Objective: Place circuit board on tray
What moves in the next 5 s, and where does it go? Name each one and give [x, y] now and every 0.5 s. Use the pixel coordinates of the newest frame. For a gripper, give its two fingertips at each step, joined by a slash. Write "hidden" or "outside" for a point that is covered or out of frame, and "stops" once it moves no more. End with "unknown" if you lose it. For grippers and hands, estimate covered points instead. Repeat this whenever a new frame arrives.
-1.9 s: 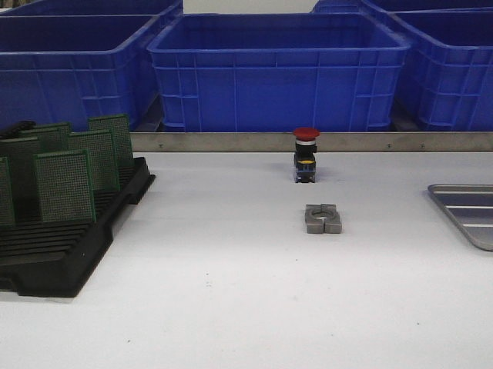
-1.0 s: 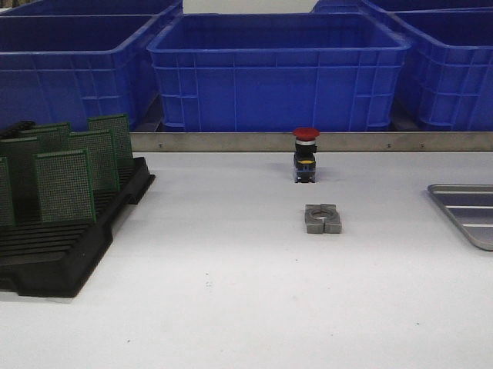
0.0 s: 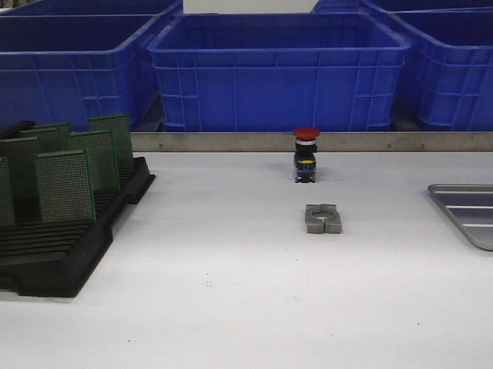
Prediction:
green perforated circuit board: [65, 187] [65, 187] [65, 187] [65, 187] [65, 187] [65, 187] [65, 187] [65, 187] [70, 176] [102, 117] [198, 73]
robot's left gripper: outside outside outside [2, 53]/outside [40, 125]/[21, 150] [50, 163]/[32, 187] [57, 178]/[39, 203] [59, 192]/[44, 213] [49, 202]/[48, 203] [87, 139]/[87, 140] [181, 57]/[181, 57]

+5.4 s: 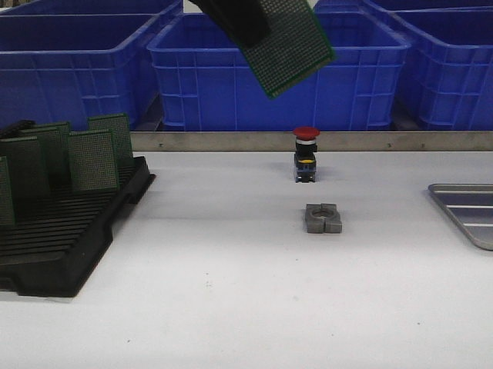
green perforated circuit board: [285, 43] [297, 45] [300, 43] [302, 42] [302, 42] [302, 42] [302, 42] [305, 43] [310, 44] [307, 43] [355, 29]
robot's left gripper: [274, 67]/[274, 67] [287, 69]/[288, 69] [289, 68]/[289, 68] [292, 66]/[292, 66] [292, 66]/[292, 66] [292, 66]/[292, 66] [292, 66]/[292, 66] [292, 66]/[292, 66] [299, 67]/[299, 67] [297, 68]/[298, 69] [289, 64]/[311, 70]
robot's right gripper: outside outside outside outside outside outside [397, 9]/[408, 16] [331, 27]/[334, 36] [303, 50]/[306, 53] [303, 53]/[303, 53] [329, 47]/[329, 47]

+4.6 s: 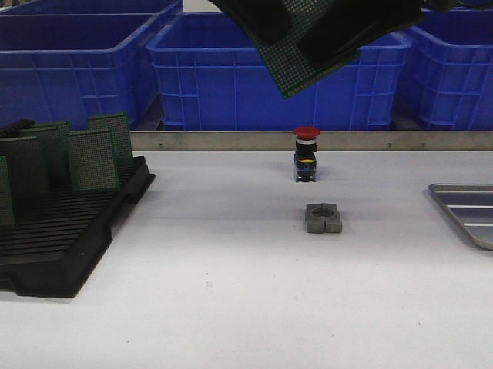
green perforated circuit board: [306, 43] [367, 25] [491, 65] [491, 165] [491, 188] [491, 201] [489, 213] [488, 218] stops
robot's left gripper: [295, 66]/[300, 68] [289, 64]/[312, 70] [289, 64]/[312, 70] [289, 64]/[312, 70] [289, 64]/[312, 70] [289, 64]/[312, 70] [291, 65]/[309, 69] [275, 67]/[287, 75] [107, 52]/[107, 70] [68, 118]/[65, 135] [87, 127]/[80, 147]
robot's right gripper: [302, 52]/[302, 52] [359, 39]/[359, 39] outside outside outside [491, 195]/outside [485, 184]/outside stops

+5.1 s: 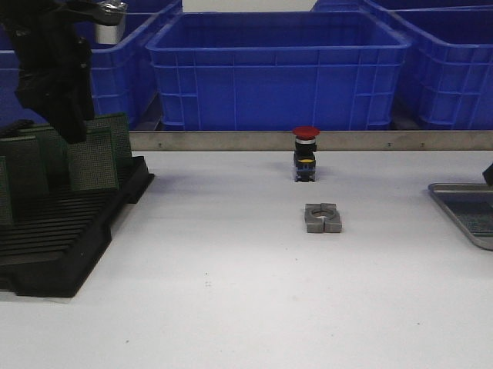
green perforated circuit board: [93, 161] [91, 161] [88, 161] [97, 136] [113, 93] [226, 3] [328, 52] [332, 55] stops
robot's left gripper: [88, 127]/[82, 146] [95, 143]/[89, 162] [97, 164]/[92, 177] [91, 169]/[90, 170] [121, 104]/[121, 104] [239, 11]/[240, 11] [348, 71]/[348, 71] [352, 78]/[353, 78] stops
robot's right gripper: [485, 184]/outside [485, 184]/outside [485, 183]/outside [485, 183]/outside [485, 183]/outside [484, 183]/outside [471, 160]/outside [430, 104]/[441, 124] [427, 15]/[432, 25] [380, 25]/[382, 34] [350, 66]/[352, 74]

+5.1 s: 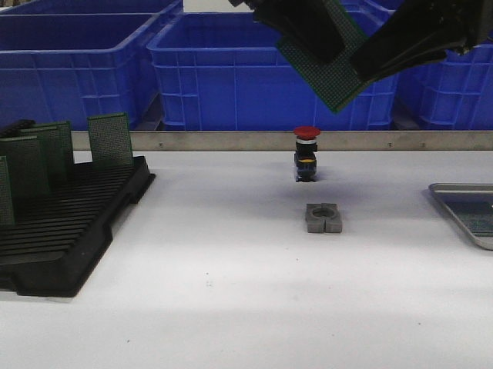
green perforated circuit board: [333, 56] [330, 56] [369, 53] [444, 78] [491, 141] [490, 189] [486, 214] stops
robot's left gripper: [352, 78]/[353, 78] [353, 77]/[354, 78] [343, 74]/[368, 81] [343, 74]/[368, 81] [343, 74]/[368, 81] [343, 74]/[368, 81] [343, 74]/[368, 81] [343, 74]/[368, 81] [322, 74]/[348, 81] outside outside
robot's right gripper: [349, 67]/[351, 74] [350, 72]/[350, 73] [358, 71]/[358, 72] [489, 66]/[489, 66] outside outside [491, 195]/outside outside [488, 101]/outside [474, 41]/outside outside

